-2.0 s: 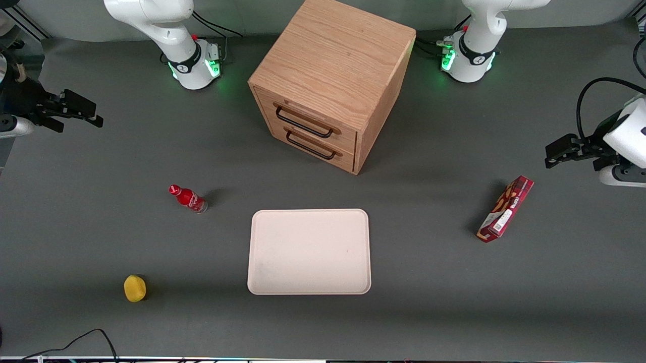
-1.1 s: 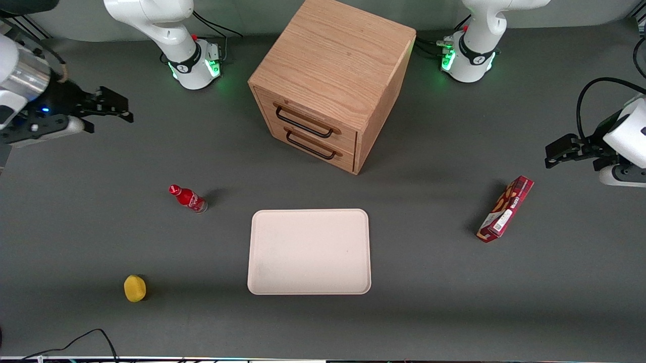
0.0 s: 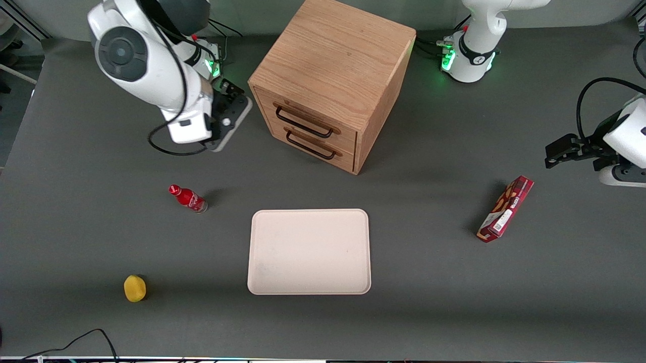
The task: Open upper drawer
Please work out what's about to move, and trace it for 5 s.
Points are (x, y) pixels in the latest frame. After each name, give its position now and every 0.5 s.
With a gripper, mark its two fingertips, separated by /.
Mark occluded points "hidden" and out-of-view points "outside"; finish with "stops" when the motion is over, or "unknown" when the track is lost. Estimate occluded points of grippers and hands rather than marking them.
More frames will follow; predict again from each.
upper wooden drawer with black handle: (326, 83) (326, 83) (326, 83) (326, 83) (326, 83) (326, 83) (326, 83) (326, 83) (326, 83) (323, 88) (317, 98)
gripper: (219, 136)/(240, 107) (256, 143)/(272, 112) (274, 145)/(289, 115) (285, 151)/(300, 121) (292, 153)/(307, 124) (293, 153)/(307, 124) (293, 155)/(308, 127) (294, 156)/(309, 128) (295, 158)/(309, 131) (290, 166)/(304, 139) (283, 175)/(299, 148)

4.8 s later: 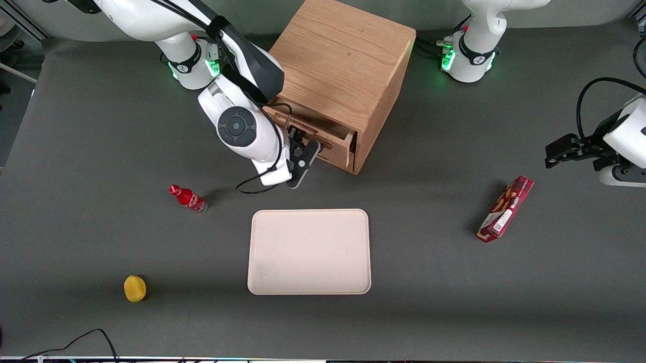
upper wooden drawer with black handle: (320, 94) (314, 104) (308, 115) (303, 124) (297, 133) (291, 142) (287, 150) (284, 156) stops
gripper: (285, 171)/(301, 145) (280, 181)/(297, 155) (272, 196)/(288, 168) (266, 205)/(282, 177) (258, 216)/(275, 188) (250, 225)/(267, 197) (238, 236)/(256, 208) (233, 241)/(252, 213) (233, 246)/(253, 217) (232, 248)/(251, 219) (208, 250)/(231, 219)

